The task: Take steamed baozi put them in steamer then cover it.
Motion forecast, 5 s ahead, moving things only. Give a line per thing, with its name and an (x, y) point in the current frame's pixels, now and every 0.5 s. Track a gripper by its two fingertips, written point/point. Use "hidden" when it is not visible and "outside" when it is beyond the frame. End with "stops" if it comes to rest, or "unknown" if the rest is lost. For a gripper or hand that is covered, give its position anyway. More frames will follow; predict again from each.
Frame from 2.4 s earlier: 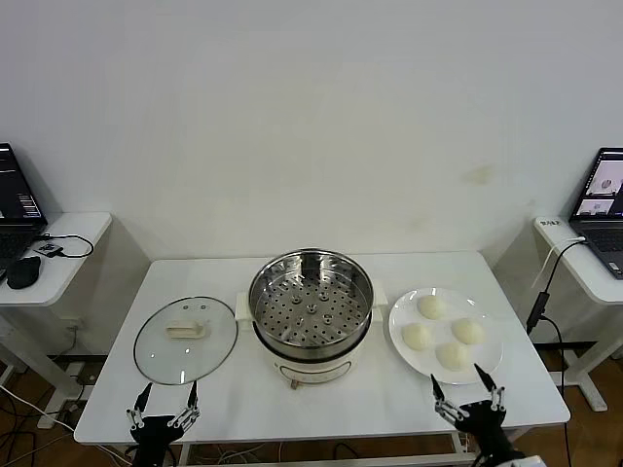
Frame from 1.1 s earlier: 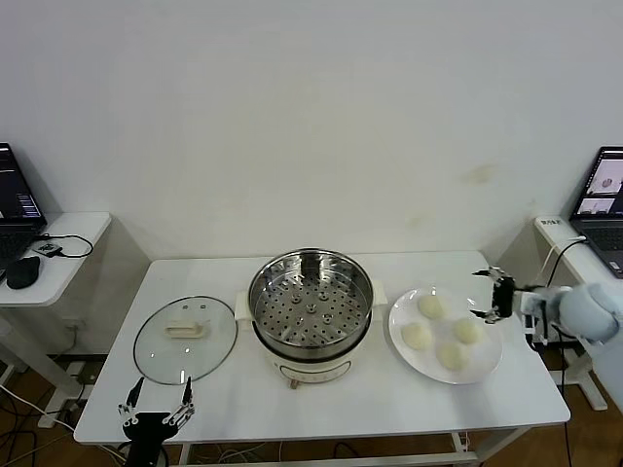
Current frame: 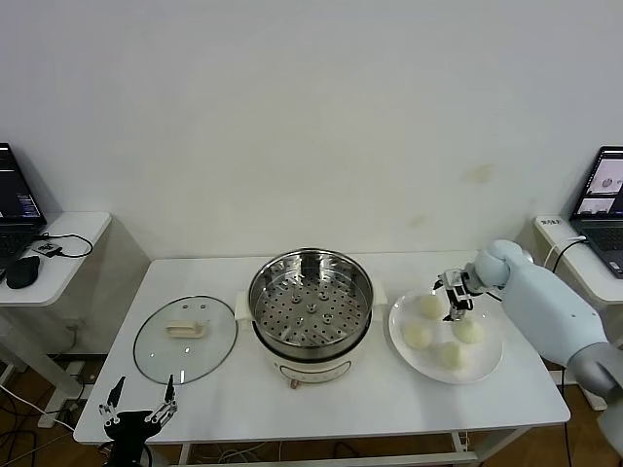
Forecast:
white baozi: (432, 306) (431, 306) (431, 300) (425, 279) (377, 248) (335, 254) (315, 274) (309, 278) stops
robot's left gripper: (124, 378)/(171, 376) (121, 378)/(168, 375) (119, 378)/(166, 375) (122, 373)/(170, 370) (125, 367)/(172, 364) (124, 364)/(171, 361) (118, 361)/(166, 358) (116, 361)/(164, 358) (112, 355)/(161, 351) (103, 353)/(153, 350) (93, 352)/(143, 350)
robot's right gripper: (435, 292)/(443, 320) (430, 294)/(436, 318) (432, 291)/(438, 312) (425, 248)/(431, 270) (361, 224)/(373, 247) (314, 257)/(332, 275) (303, 272)/(324, 284) (295, 269)/(323, 284) (320, 237)/(344, 265) (409, 261)/(420, 299) (446, 301)/(455, 337)

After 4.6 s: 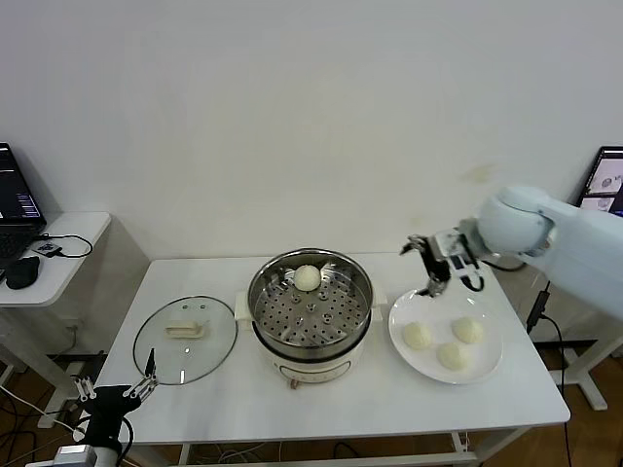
white baozi: (417, 336) (417, 336) (417, 336) (417, 336) (416, 332) (427, 309) (402, 271) (345, 267) (295, 283) (278, 299) (274, 302)
robot's left gripper: (102, 352)/(152, 350) (90, 353)/(140, 350) (81, 356)/(132, 353) (80, 356)/(131, 353) (80, 357)/(131, 353) (80, 355)/(131, 351) (81, 352)/(131, 348) (74, 348)/(126, 343) stops
robot's right gripper: (421, 273)/(431, 311) (446, 305)/(454, 340) (425, 315)/(433, 348) (414, 322)/(422, 353) (415, 321)/(421, 345) (427, 293)/(433, 317) (392, 252)/(400, 279) (329, 258)/(336, 284) (288, 277)/(293, 301) (277, 288)/(281, 313) (297, 270)/(306, 304)

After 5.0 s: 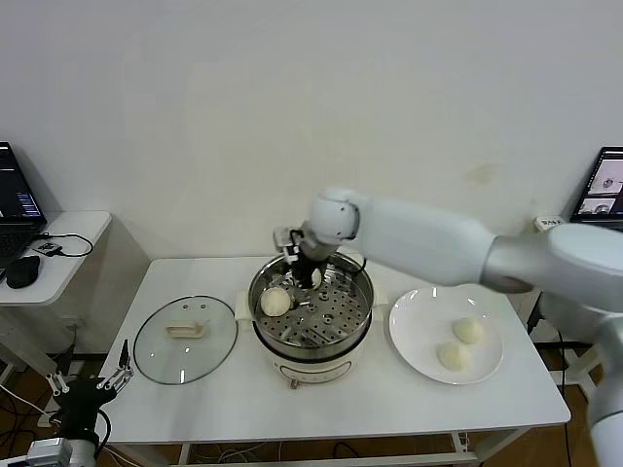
white baozi: (453, 355) (453, 355) (453, 355) (453, 355) (453, 355) (453, 355) (453, 350) (450, 329) (415, 277) (349, 271) (330, 295)
robot's left gripper: (73, 346)/(125, 341) (78, 346)/(129, 341) (74, 351)/(126, 347) (72, 355)/(123, 350) (68, 355)/(121, 351) (67, 356)/(119, 351) (66, 356)/(118, 351) (66, 354)/(118, 349) (69, 351)/(121, 347) (62, 352)/(115, 346) (60, 350)/(114, 344)
robot's right gripper: (297, 270)/(306, 304) (381, 260)/(395, 297) (444, 297)/(458, 335) (462, 328)/(475, 364) (455, 339)/(466, 374) (447, 341)/(458, 374) (449, 341)/(457, 366) (448, 317)/(455, 341) (400, 252)/(409, 279) (324, 268)/(339, 293) (296, 307)/(317, 325)

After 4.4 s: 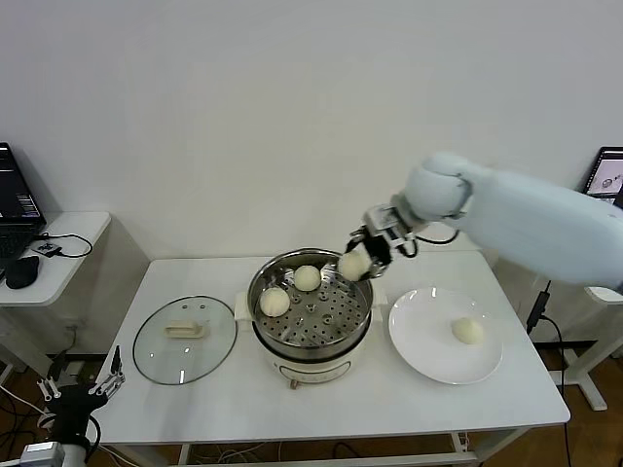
white baozi: (353, 266) (333, 290) (314, 315) (306, 325) stops
white baozi: (468, 331) (468, 331) (468, 331) (468, 331) (468, 331) (468, 331) (468, 331) (468, 331) (469, 327) (470, 321) (465, 307)
robot's right gripper: (337, 260)/(350, 286) (298, 301)/(318, 321) (295, 319)/(319, 334) (293, 315)/(327, 334) (328, 278)/(356, 306) (417, 272)/(432, 308) (471, 293)/(480, 328) (475, 310)/(481, 342) (470, 317)/(475, 348) (471, 320)/(474, 343) (471, 296)/(474, 318)

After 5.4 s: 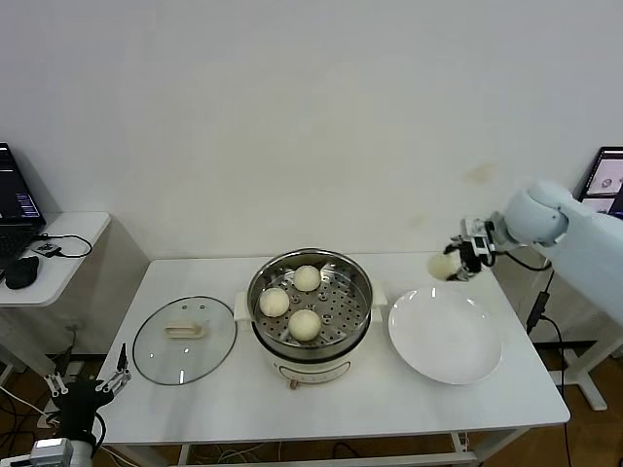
white baozi: (443, 266) (368, 265) (328, 280) (331, 292) stops
robot's left gripper: (71, 348)/(123, 345) (72, 350)/(125, 346) (69, 350)/(122, 346) (70, 347)/(122, 343) (71, 346)/(123, 343) (78, 343)/(129, 341) (87, 342)/(137, 341) (107, 321)/(144, 339) (158, 312)/(169, 336) (172, 309)/(178, 333) (178, 301)/(182, 324)
robot's right gripper: (439, 253)/(442, 278) (367, 252)/(368, 278) (334, 271)/(334, 296) (337, 282)/(336, 306) (340, 268)/(336, 303) (356, 249)/(341, 284) (397, 232)/(365, 258) (505, 281)/(461, 290) (563, 313)/(513, 315) (571, 329)/(520, 329) (567, 337)/(516, 337)

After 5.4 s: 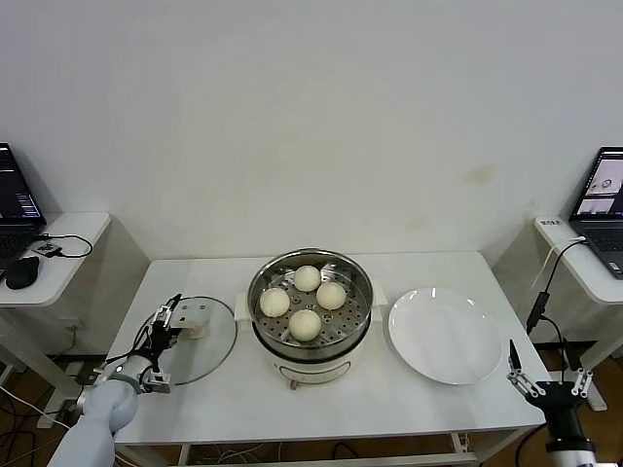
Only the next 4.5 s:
glass lid with cream handle: (186, 340) (184, 340) (171, 337) (152, 318) (187, 296) (246, 291) (286, 293) (305, 296) (310, 298) (311, 299)
robot's left gripper: (178, 294)/(182, 317) (181, 300)/(184, 313) (174, 306)/(174, 309) (137, 283)/(138, 285) (174, 257)/(175, 259) (240, 251)/(241, 254) (282, 254)/(282, 256) (304, 253)/(305, 256) (307, 259)/(308, 261) (309, 256)/(310, 262)
robot's right gripper: (562, 340)/(512, 340) (559, 341)/(510, 341) (549, 338)/(501, 340) (534, 335)/(488, 338) (519, 341)/(475, 345) (513, 348)/(468, 352) (496, 354)/(453, 359) (493, 358)/(451, 363) (489, 359)/(446, 365) (485, 361)/(443, 367)

